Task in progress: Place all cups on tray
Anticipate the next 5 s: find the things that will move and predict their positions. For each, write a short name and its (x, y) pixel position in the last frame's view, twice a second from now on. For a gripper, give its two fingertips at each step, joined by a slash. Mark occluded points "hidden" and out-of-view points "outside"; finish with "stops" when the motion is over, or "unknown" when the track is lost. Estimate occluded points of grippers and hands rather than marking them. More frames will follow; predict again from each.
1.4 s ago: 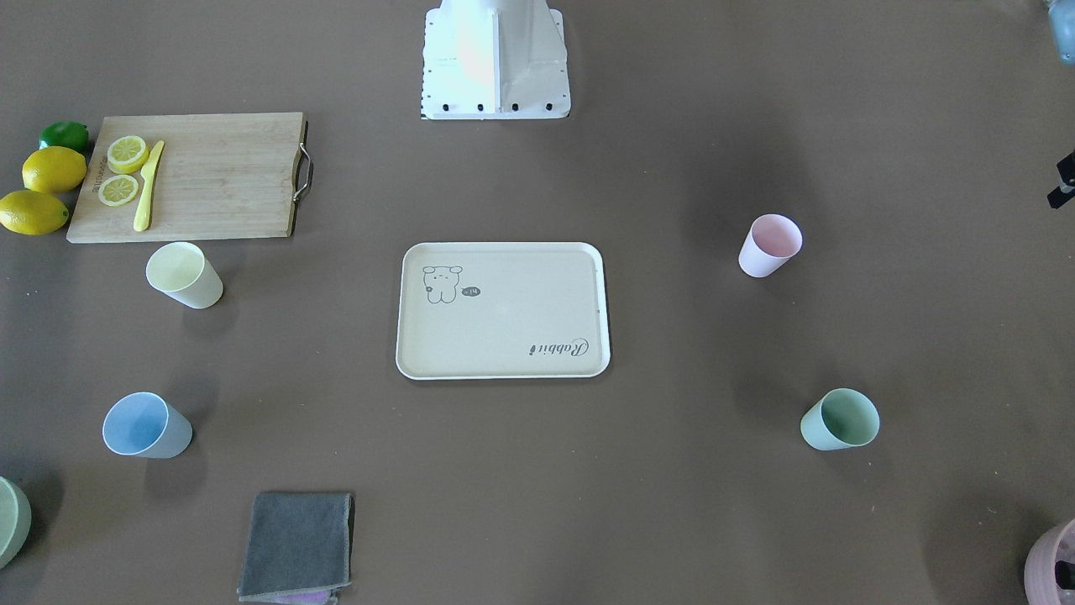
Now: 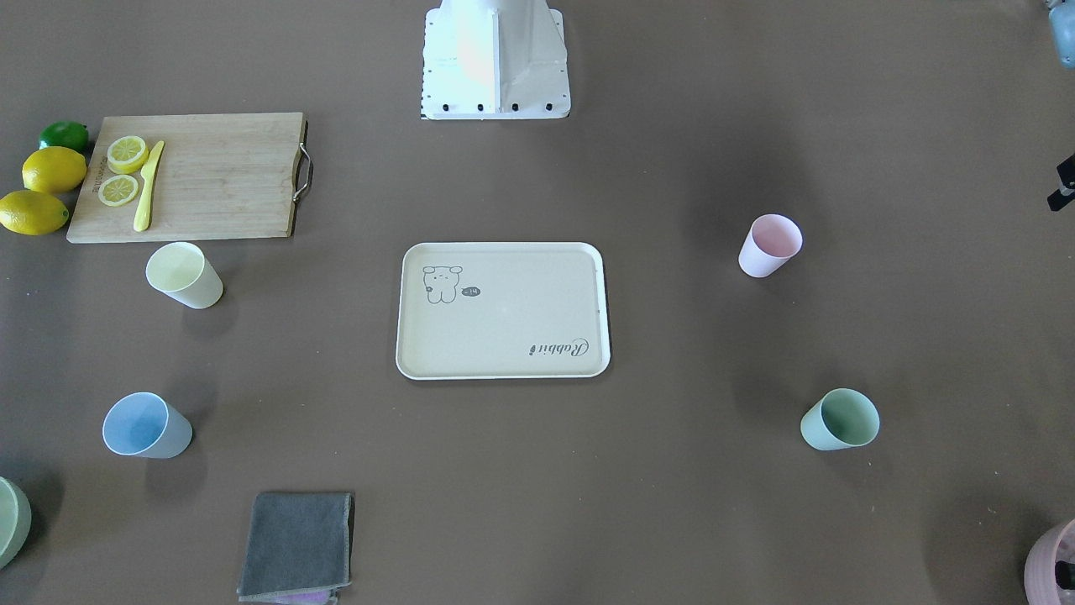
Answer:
pale yellow cup: (185, 274) (185, 274) (185, 274) (185, 274) (185, 274) (185, 274) (205, 274) (248, 274) (291, 274) (336, 274) (386, 274)
robot's left gripper: outside/(1053, 208) outside/(1055, 209) outside/(1045, 219) (1047, 248)/(982, 239) (1036, 253)/(971, 244) (1037, 252)/(972, 245) (1014, 254)/(950, 248) (927, 254)/(890, 250) (862, 239)/(826, 233) (820, 236)/(783, 229) (799, 245)/(774, 241)
robot's right gripper: outside outside outside (84, 290)/(12, 305) (152, 283)/(86, 298) (176, 279)/(114, 294) (173, 285)/(144, 291) (182, 284)/(181, 285) (260, 285)/(258, 286) (343, 284)/(341, 285) (386, 286)/(384, 286)

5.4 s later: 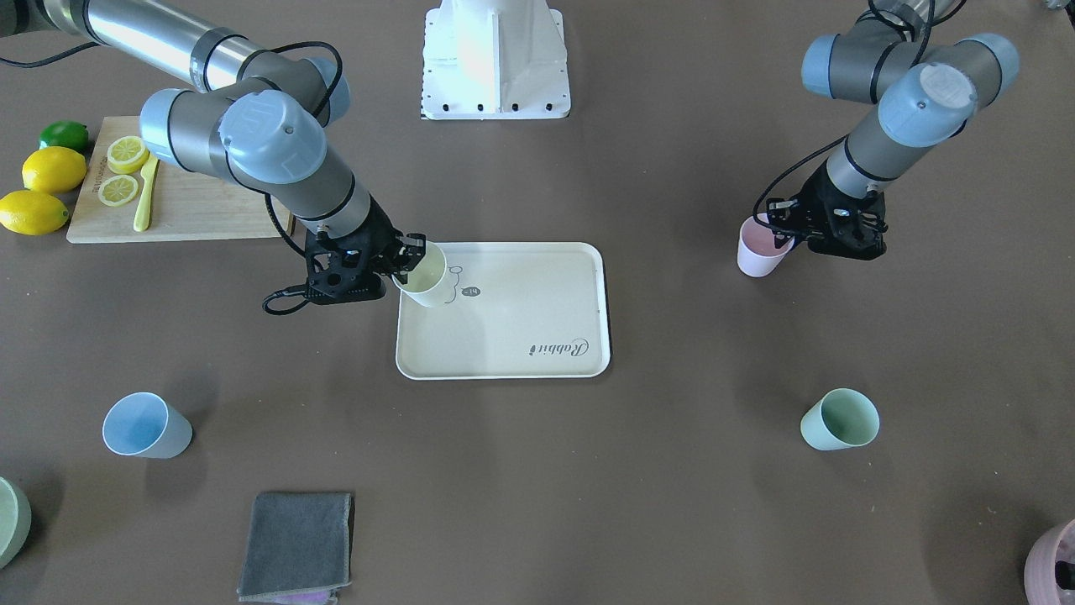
pink cup: (764, 245) (697, 253) (629, 261) (562, 269) stops
blue cup: (148, 425) (148, 425) (148, 425) (148, 425) (148, 425) (148, 425) (153, 423) (199, 410) (311, 379) (407, 350) (430, 330)
robot's left gripper: (765, 249)/(763, 249) (683, 260)/(681, 260) (608, 261)/(607, 261) (583, 264)/(581, 264) (583, 271)/(571, 270) (608, 271)/(549, 270) (657, 295)/(595, 296) (801, 340)/(735, 336) (893, 378)/(826, 373) (928, 399)/(861, 397) (920, 413)/(854, 412)
robot's right gripper: (409, 277)/(407, 278) (415, 274)/(412, 275) (411, 273)/(361, 278) (282, 331)/(213, 337) (133, 406)/(57, 409) (120, 415)/(52, 416) (152, 408)/(97, 408) (183, 404)/(175, 404) (317, 375)/(315, 375) (398, 337)/(396, 337) (421, 314)/(420, 314)

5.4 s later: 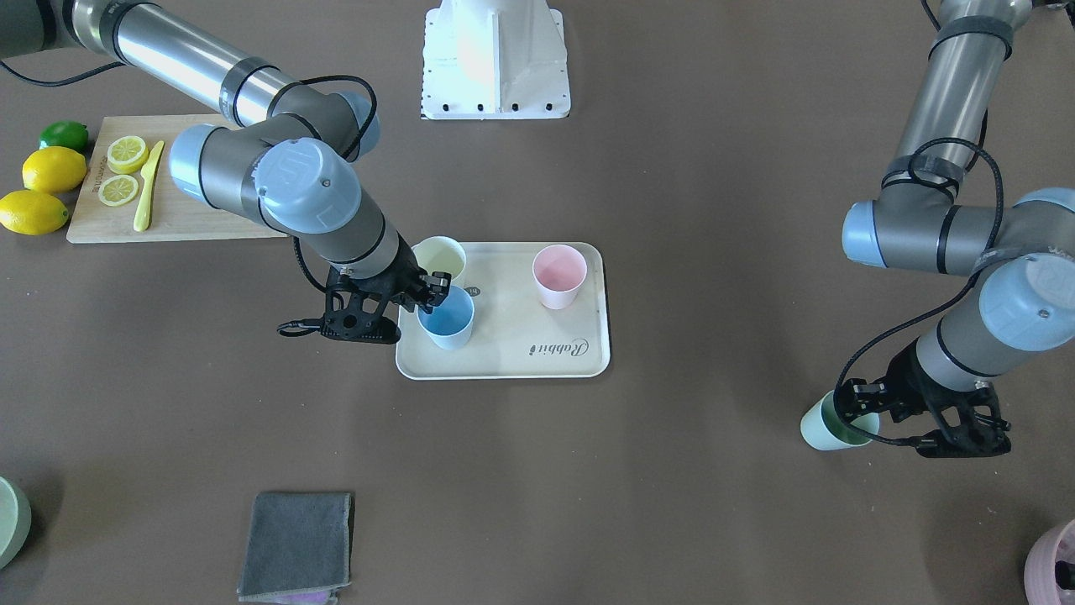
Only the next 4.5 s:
green cup: (840, 420) (782, 410) (700, 390) (570, 349) (565, 343) (564, 338) stops
robot's left gripper: (895, 417)/(842, 416) (835, 415)/(833, 415) (711, 385)/(709, 385) (594, 346)/(592, 346) (585, 321)/(572, 320) (689, 296)/(622, 292) (896, 301)/(821, 289) (1071, 279)/(992, 260) outside/(1024, 237) outside/(1037, 230)
robot's right gripper: (425, 309)/(410, 308) (392, 300)/(331, 295) (300, 296)/(234, 294) (257, 303)/(190, 303) (253, 305)/(185, 306) (219, 311)/(149, 312) (90, 316)/(14, 324) outside outside outside

